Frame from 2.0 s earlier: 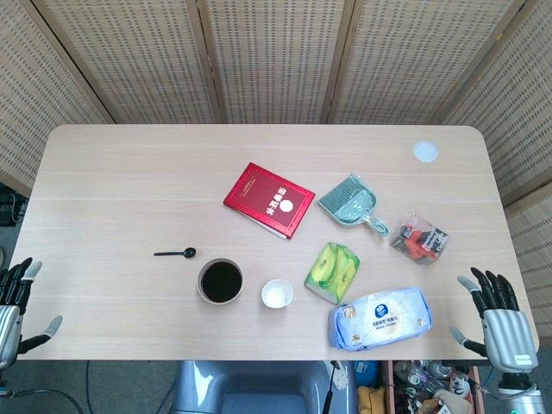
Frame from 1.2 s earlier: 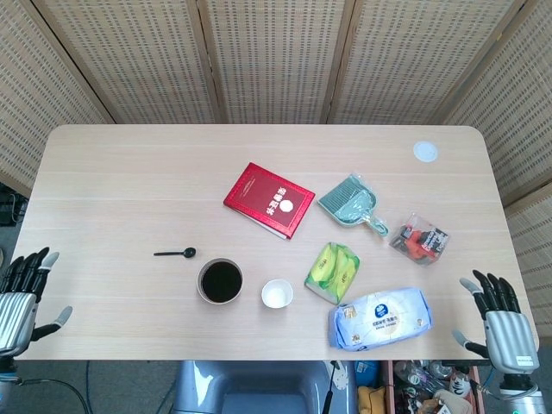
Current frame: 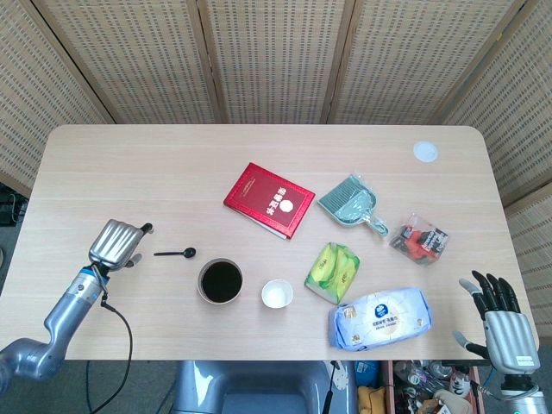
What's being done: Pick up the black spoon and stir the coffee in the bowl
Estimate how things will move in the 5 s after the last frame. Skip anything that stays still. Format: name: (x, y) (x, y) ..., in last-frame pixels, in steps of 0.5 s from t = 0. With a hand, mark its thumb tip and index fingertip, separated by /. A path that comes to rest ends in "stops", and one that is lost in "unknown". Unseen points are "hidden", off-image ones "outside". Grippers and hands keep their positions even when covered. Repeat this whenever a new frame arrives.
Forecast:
black spoon: (176, 253) (176, 253) (176, 253) (176, 253) (176, 253) (174, 254) (167, 256) (158, 250) (164, 243) (186, 254) (204, 268)
left robot hand: (141, 255)/(152, 230) (155, 258)/(162, 241) (159, 257)/(164, 246) (161, 257)/(166, 248) (160, 256)/(164, 250) (159, 257)/(162, 252) (152, 257)/(154, 252) (142, 249)/(144, 244) (150, 239)/(154, 234) (178, 249)/(183, 243) (202, 263)/(208, 258)
right robot hand: (455, 332)/(461, 280) (457, 334)/(463, 282) (460, 336)/(467, 285) (464, 339)/(472, 287) (465, 340)/(473, 289) (466, 340)/(473, 289) (465, 340)/(472, 288) (466, 340)/(474, 289) (464, 339)/(473, 288) (464, 340)/(473, 288) (470, 343)/(480, 291)

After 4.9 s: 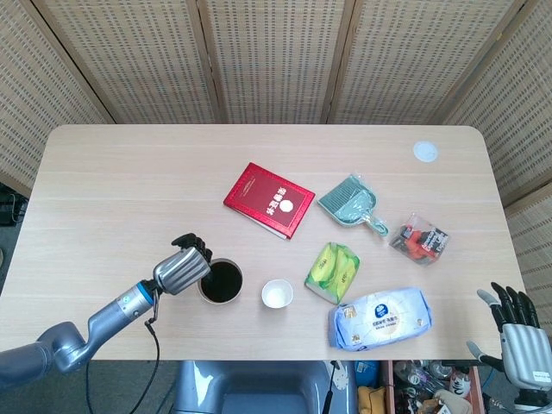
black spoon: (204, 268) hidden hidden hidden hidden hidden hidden hidden hidden hidden (217, 267)
left robot hand: (199, 261)/(205, 256) (214, 269)/(220, 264) (229, 265)/(235, 260) (225, 269)/(231, 264) (233, 273)/(239, 268) (229, 261)/(235, 256) (214, 271)/(219, 265) (225, 268)/(231, 263) (214, 263)/(221, 254) (195, 263)/(209, 241) (161, 271)/(176, 234)
right robot hand: (468, 342)/(479, 291) (474, 345)/(486, 294) (480, 347)/(494, 296) (481, 347)/(496, 296) (485, 348)/(499, 298) (488, 349)/(504, 298) (485, 348)/(500, 298) (487, 350)/(503, 299) (484, 349)/(499, 298) (482, 347)/(496, 296) (477, 344)/(489, 293)

